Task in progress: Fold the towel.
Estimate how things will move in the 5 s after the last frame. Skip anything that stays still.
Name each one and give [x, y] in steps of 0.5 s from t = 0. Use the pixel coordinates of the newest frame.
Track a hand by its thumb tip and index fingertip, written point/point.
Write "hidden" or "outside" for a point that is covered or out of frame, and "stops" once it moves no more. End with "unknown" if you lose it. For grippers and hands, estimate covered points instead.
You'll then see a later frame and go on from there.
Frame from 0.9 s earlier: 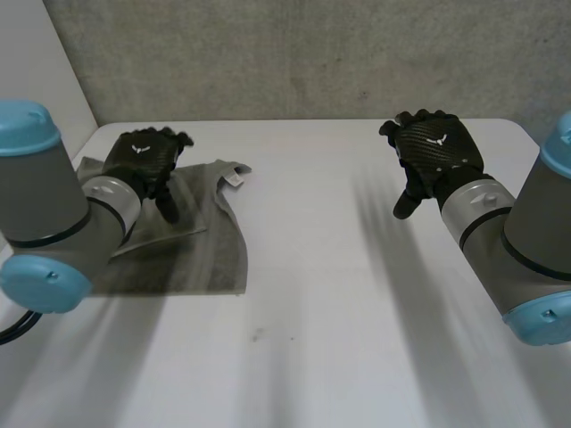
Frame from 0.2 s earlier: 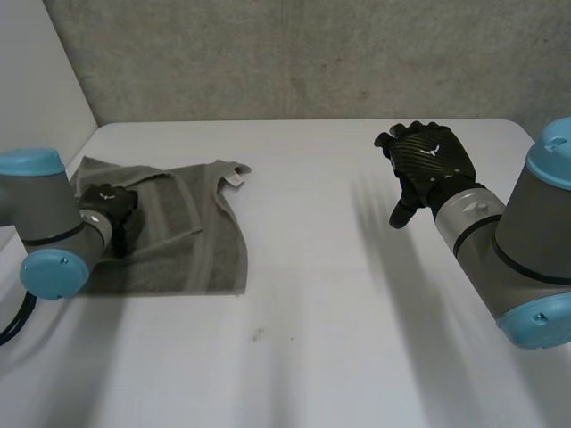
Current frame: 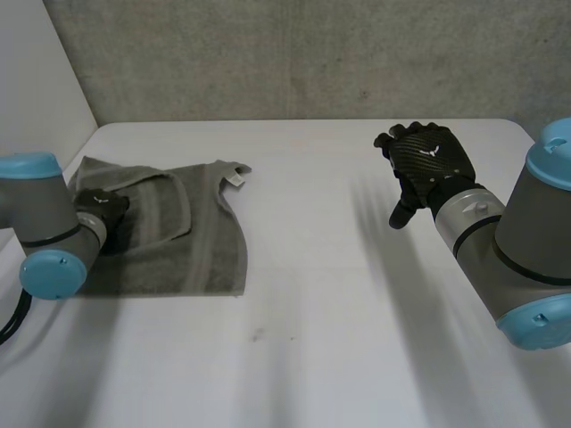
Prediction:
gray towel: [158, 229] [174, 209] [196, 191] [230, 179] [264, 167] [282, 193] [295, 229] [309, 265] [312, 273] [315, 273] [311, 258]
left black-gloved robot hand: [113, 247]/[127, 209] [129, 152]/[141, 125] [139, 102]/[148, 80] [137, 120]/[142, 93] [136, 137]/[136, 106] [160, 181]/[165, 134] [190, 231]/[204, 165] [221, 281]/[242, 196] [275, 314]/[290, 232] [294, 314]/[299, 253] [255, 276]/[258, 243]
right black-gloved robot hand: [394, 225]/[376, 144] [320, 267]/[307, 188] [286, 269]/[275, 198] [312, 212]/[298, 156] [339, 155]/[320, 115] [351, 169]/[329, 132] [358, 201]/[335, 164] [366, 233]/[341, 196] [372, 251]/[345, 212] [375, 269]/[348, 231] [373, 268]/[348, 233]

